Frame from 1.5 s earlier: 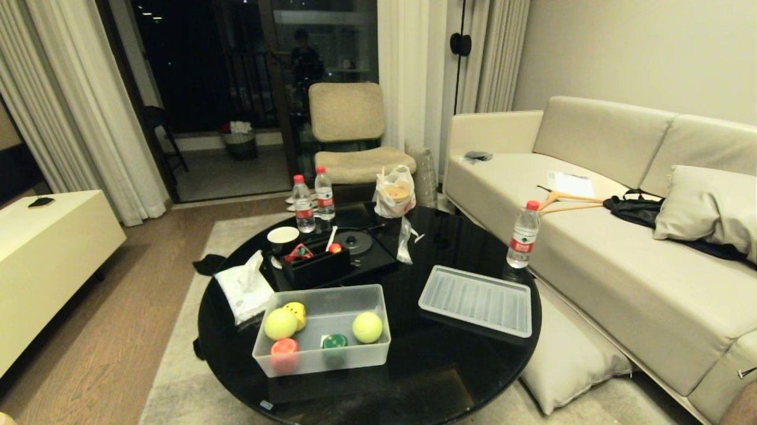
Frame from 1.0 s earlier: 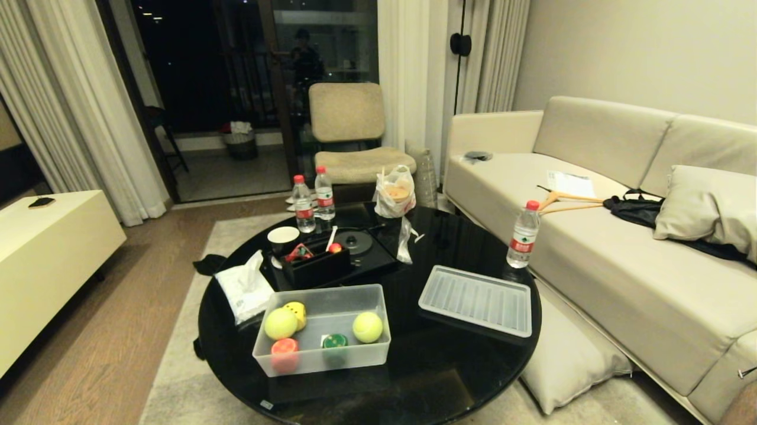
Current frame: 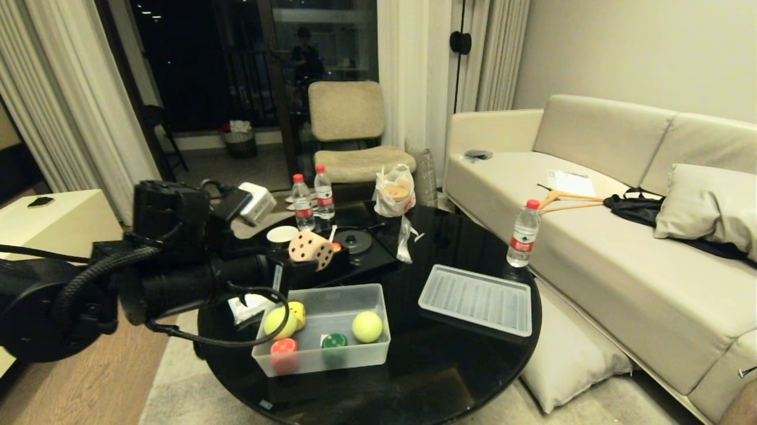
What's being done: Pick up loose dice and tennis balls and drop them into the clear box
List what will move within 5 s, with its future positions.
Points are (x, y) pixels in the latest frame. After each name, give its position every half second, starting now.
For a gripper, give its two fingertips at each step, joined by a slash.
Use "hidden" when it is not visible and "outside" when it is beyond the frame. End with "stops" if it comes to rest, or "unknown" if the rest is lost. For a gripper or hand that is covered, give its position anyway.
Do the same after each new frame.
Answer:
wooden die with black dots: (311, 253) (316, 269) (320, 286) (324, 303) (326, 314) (329, 319) stops
left gripper: (317, 266)/(296, 249) (323, 281)/(301, 265) (328, 297)/(306, 281) (332, 312)/(310, 297) (334, 325)/(312, 310) (337, 330)/(314, 314) (335, 322)/(308, 301) (327, 297)/(297, 269) (293, 276)/(264, 252) (263, 292)/(243, 279) (264, 315)/(246, 302)

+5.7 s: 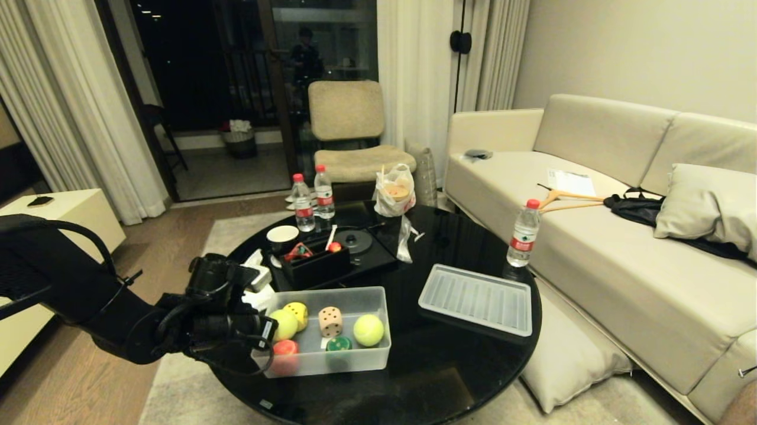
left gripper: (277, 327)/(257, 316) (285, 329)/(265, 319) (286, 325)/(265, 316) (271, 285)/(255, 277) (196, 250)/(188, 245) (143, 238)/(137, 234) outside outside outside outside outside

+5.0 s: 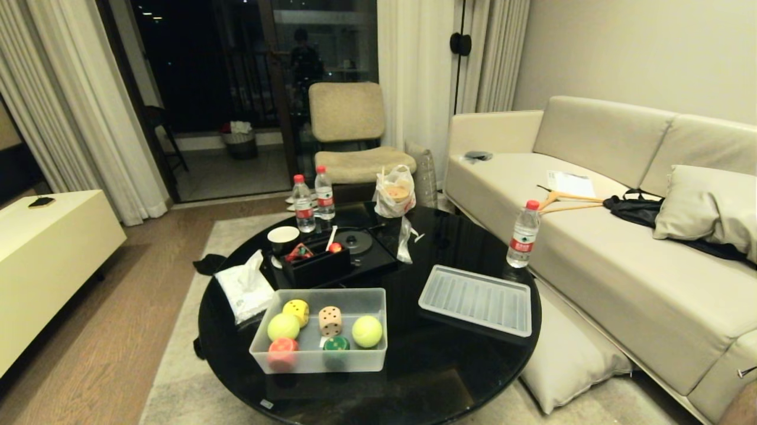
wooden die with black dots: (330, 321) (330, 321) (330, 321) (330, 321) (383, 320) (429, 323) (430, 321) (427, 308) (424, 287) (424, 279) (437, 279)
clear plastic box: (319, 331) (319, 331) (319, 331) (319, 331) (375, 330) (423, 334) (424, 332) (422, 317) (419, 293) (419, 284) (433, 285)

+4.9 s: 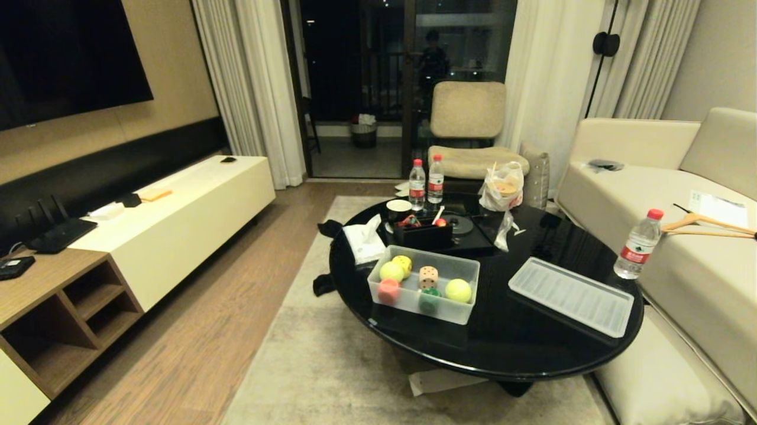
wooden die with black dots: (428, 279) (460, 279) (492, 279) (524, 280) (556, 281) (587, 282) (605, 282) (612, 282) (619, 282) stops
clear plastic box: (423, 284) (459, 285) (495, 286) (531, 287) (566, 288) (598, 288) (616, 288) (624, 288) (632, 288) stops

